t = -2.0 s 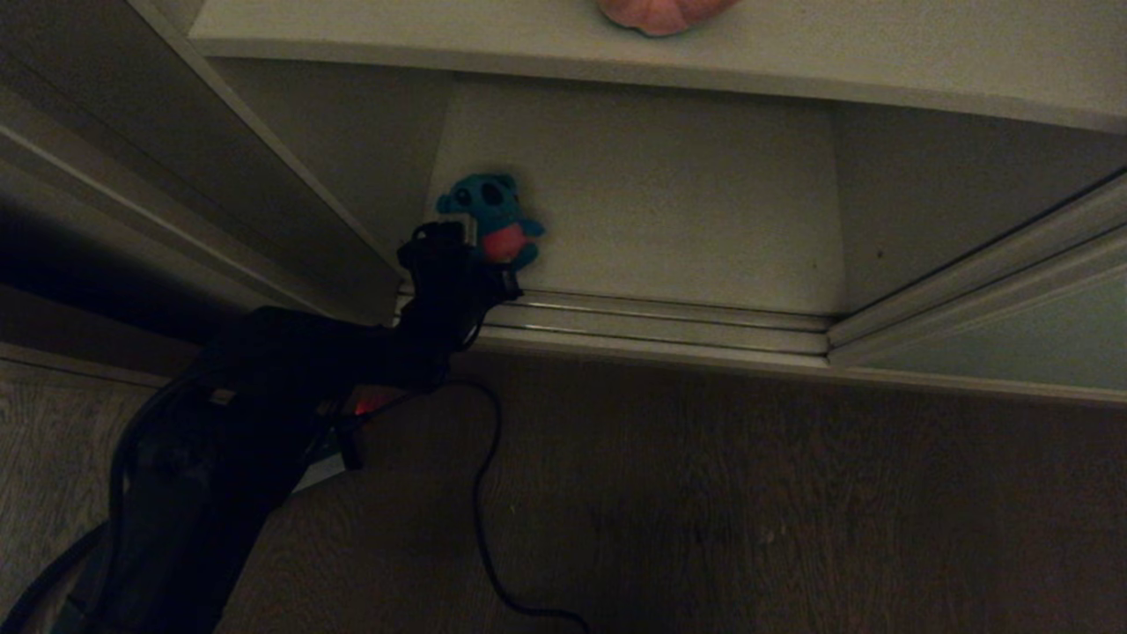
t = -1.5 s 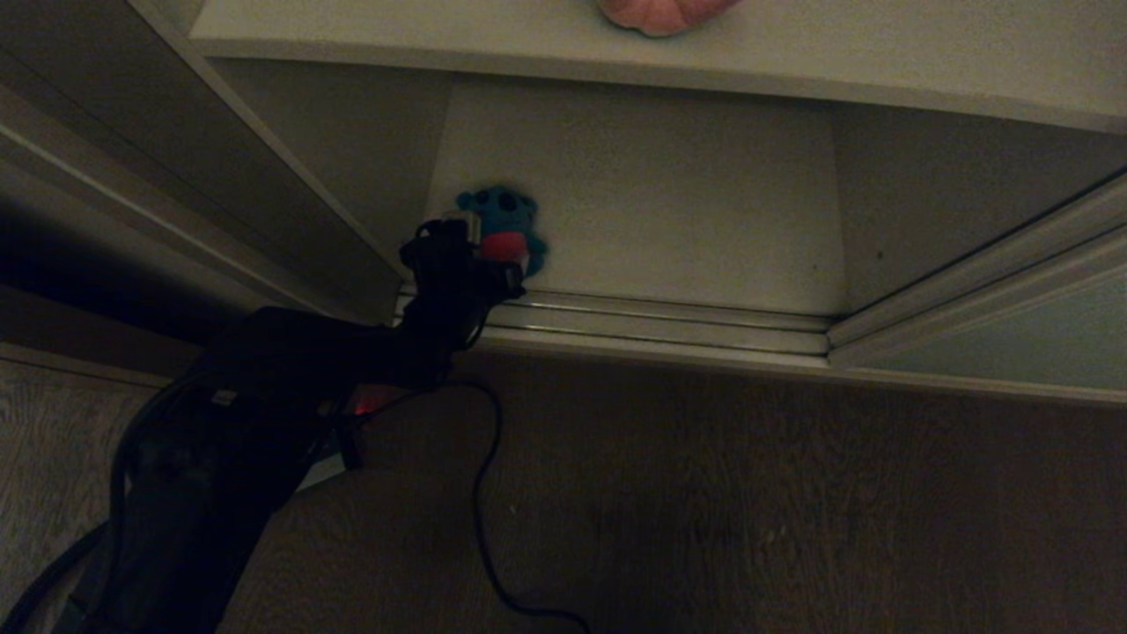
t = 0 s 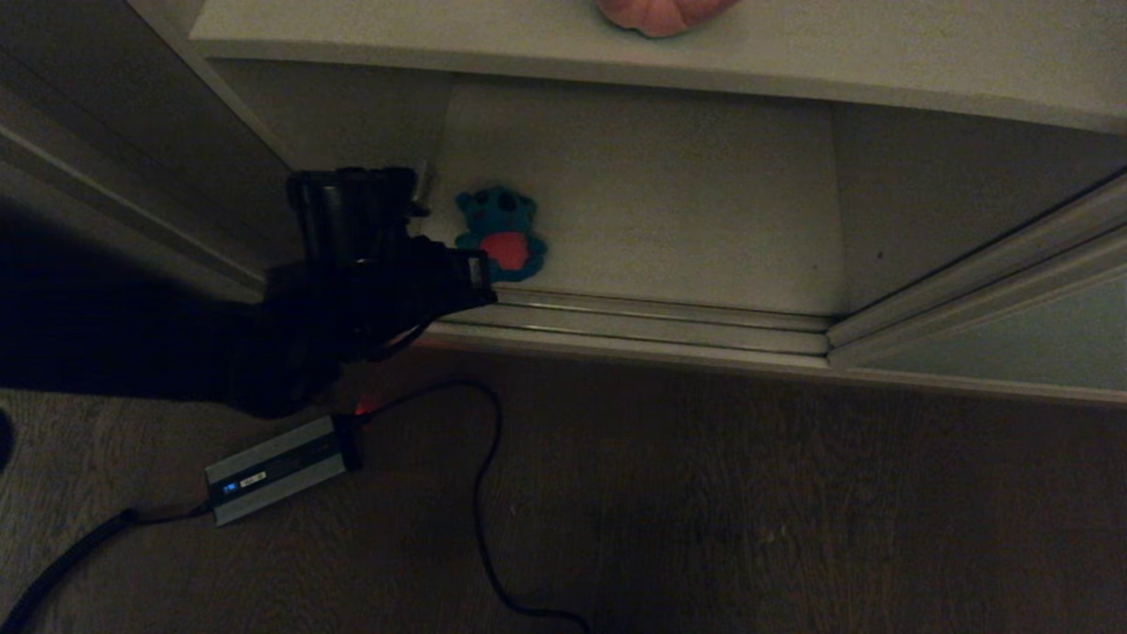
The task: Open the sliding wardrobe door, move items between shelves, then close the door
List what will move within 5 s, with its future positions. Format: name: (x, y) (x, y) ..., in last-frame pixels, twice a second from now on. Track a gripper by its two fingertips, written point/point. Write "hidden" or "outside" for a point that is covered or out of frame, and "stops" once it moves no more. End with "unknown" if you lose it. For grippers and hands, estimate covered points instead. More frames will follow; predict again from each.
blue plush toy: (502, 232) (502, 232) (502, 233) (503, 234) (504, 234) (504, 234) (505, 243) (510, 273) (516, 306) (519, 324) (521, 336)
pink panther plush toy: (666, 0) (666, 0) (666, 0) (666, 0) (666, 0) (666, 0) (664, 4) (648, 41) (634, 100) (628, 131) (625, 151)
robot's left gripper: (469, 250)/(470, 250) (295, 302)/(297, 302) outside outside outside stops

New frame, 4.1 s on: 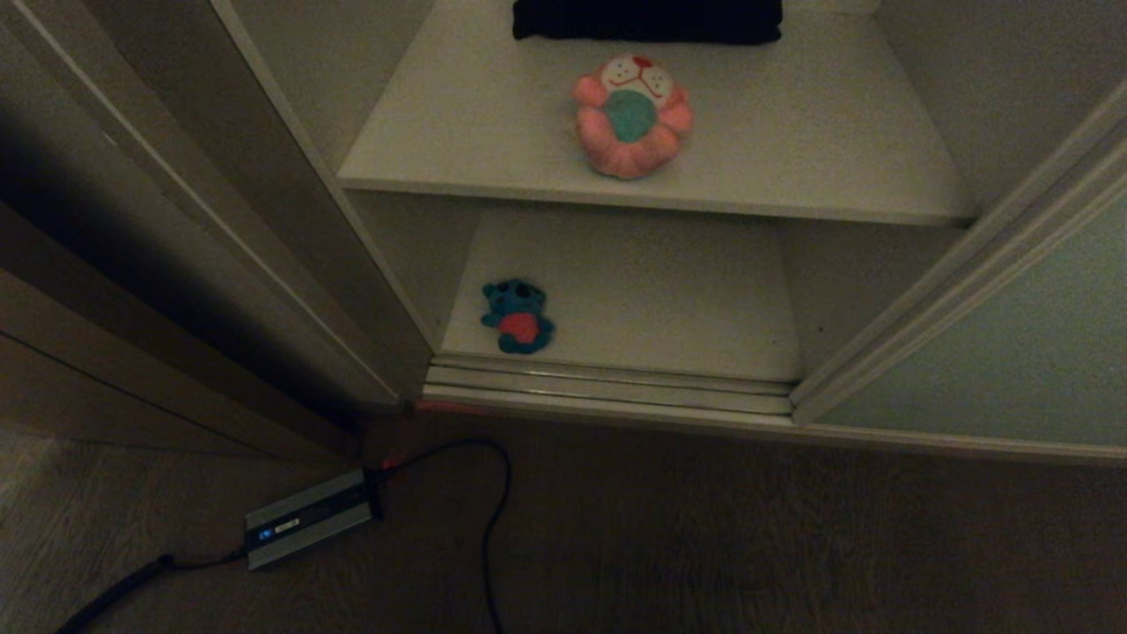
blue plush toy: (518, 315) (520, 327) (521, 339) (523, 352) (521, 380) (520, 397) stops
pink panther plush toy: (630, 116) (627, 136) (624, 156) (622, 177) (629, 210) (632, 226) stops
robot's left gripper: outside outside outside outside outside outside outside (13, 362)/(14, 363) (332, 165)/(333, 165) (533, 208)/(542, 208) (543, 228)/(599, 218)

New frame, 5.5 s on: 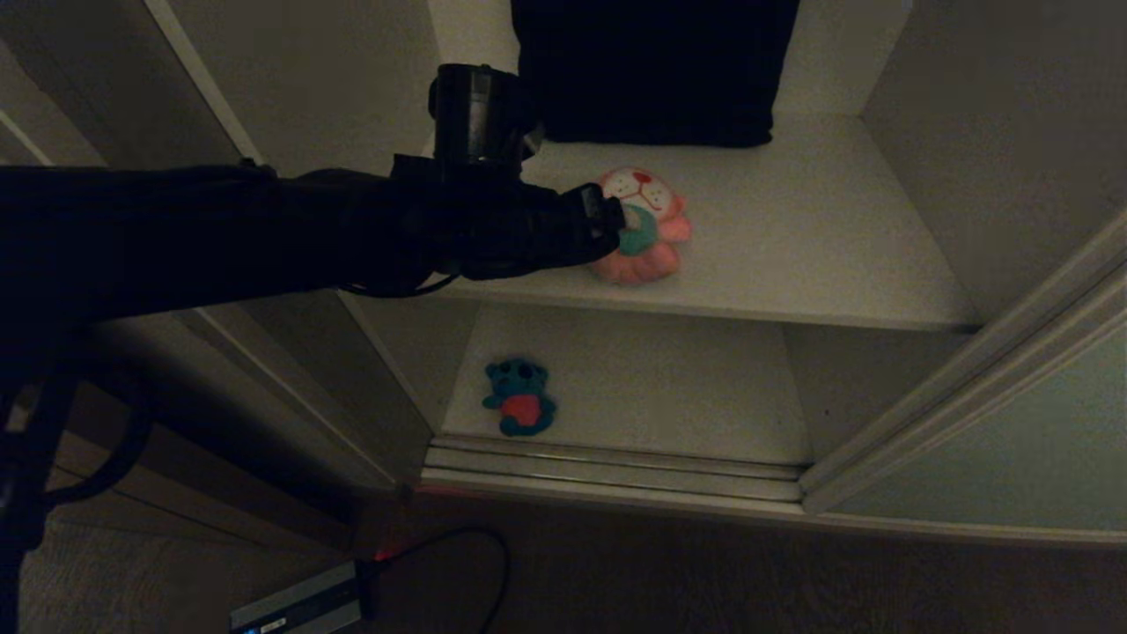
pink panther plush toy: (632, 227) (632, 227) (632, 227) (631, 227) (629, 227) (622, 192) (562, 115) (380, 184) (141, 384) (157, 577) (175, 619)
robot's left gripper: (558, 236)/(627, 212) (569, 238)/(640, 211) (573, 241)/(645, 215) (583, 231)/(631, 213) (603, 234)/(612, 230) (594, 197)/(605, 193) (528, 92)/(542, 87) (321, 178)/(337, 178) (33, 395)/(49, 401) outside outside

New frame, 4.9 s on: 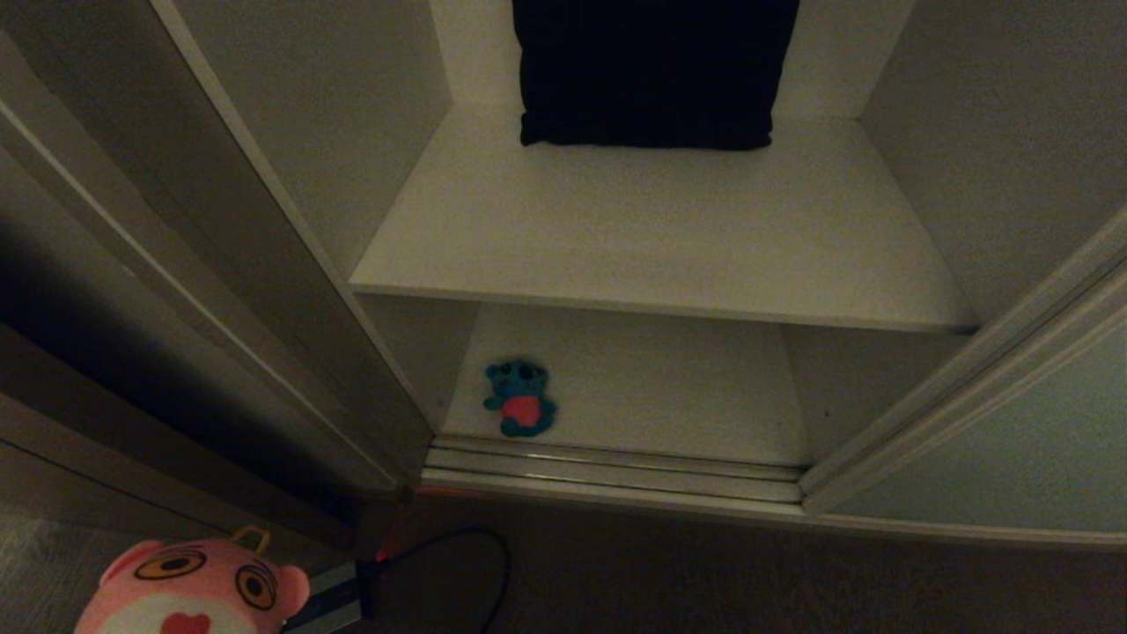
blue plush toy: (519, 398) (519, 398) (519, 398) (520, 395) (523, 356) (523, 350) (522, 341) (517, 311) (511, 281) (506, 246) (497, 208)
pink panther plush toy: (183, 620) (154, 617) (134, 606) stops

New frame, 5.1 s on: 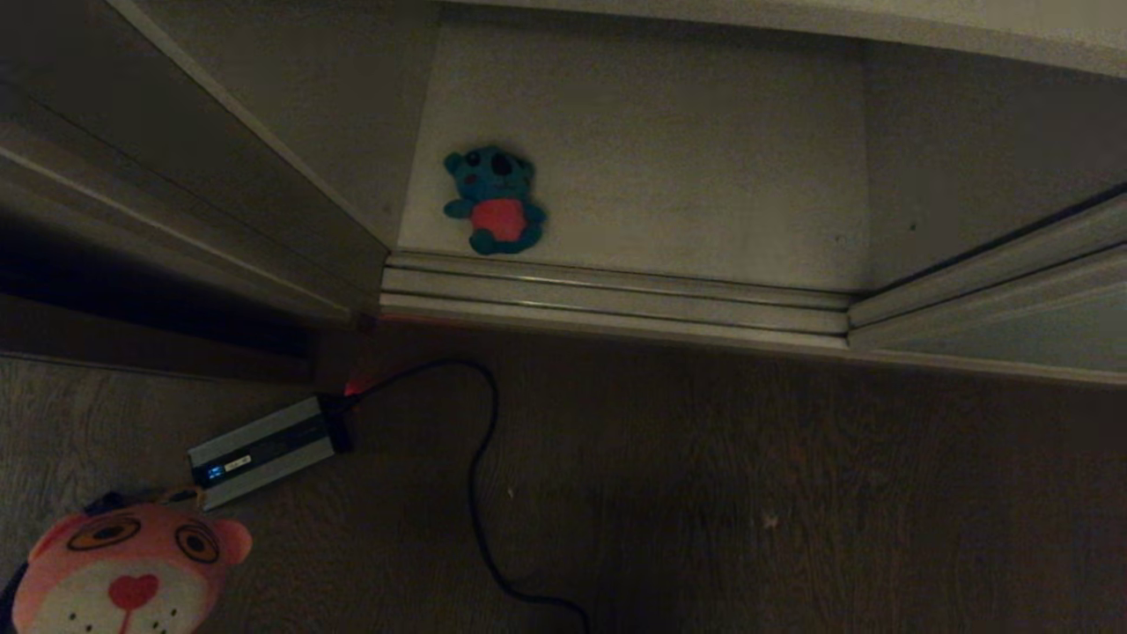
pink panther plush toy: (127, 606) (121, 601) (116, 595) (182, 523) (373, 493) (447, 402) (520, 311) (580, 234) (581, 216) (579, 199) (576, 189)
robot's left gripper: outside outside outside (90, 568)/(104, 578) (311, 490)/(318, 498) (474, 384)/(484, 388) (545, 268)/(556, 268) (561, 243)/(570, 241) (562, 218)/(571, 216) (557, 208)/(566, 207) (554, 206)/(563, 206)

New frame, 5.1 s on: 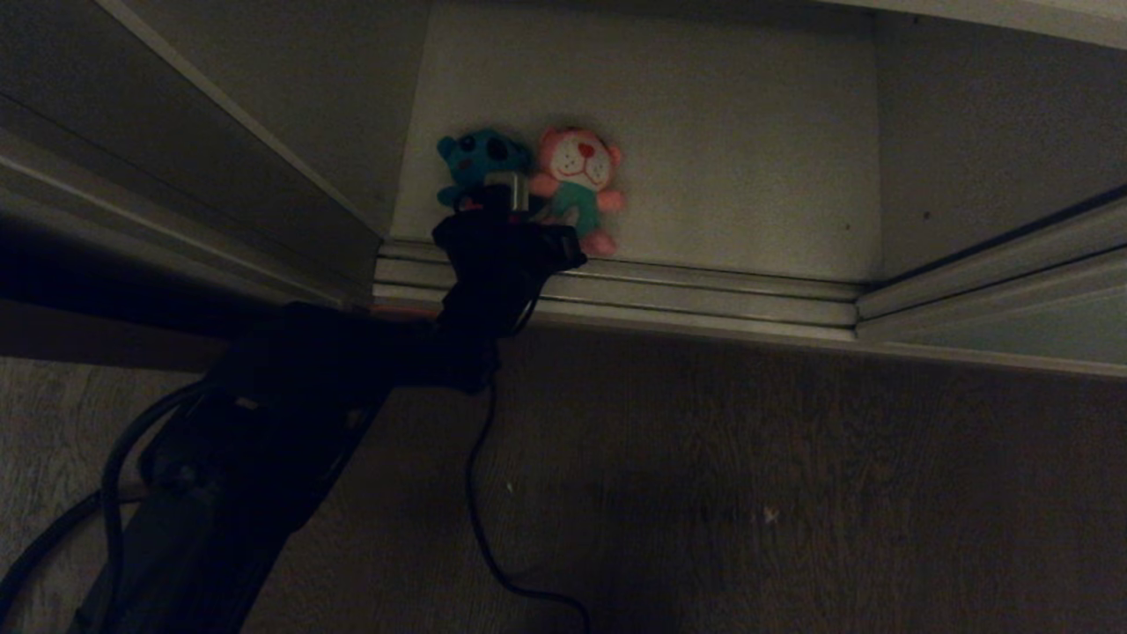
robot's left gripper: (551, 205)/(566, 205) (532, 203)/(578, 204) (509, 163)/(573, 159) (535, 197)/(555, 195) (552, 254)/(553, 254) (549, 325)/(550, 325) (562, 279)/(563, 279) (569, 254)/(570, 254) (587, 234)/(587, 234) (588, 220)/(589, 220) (548, 237)/(549, 237)

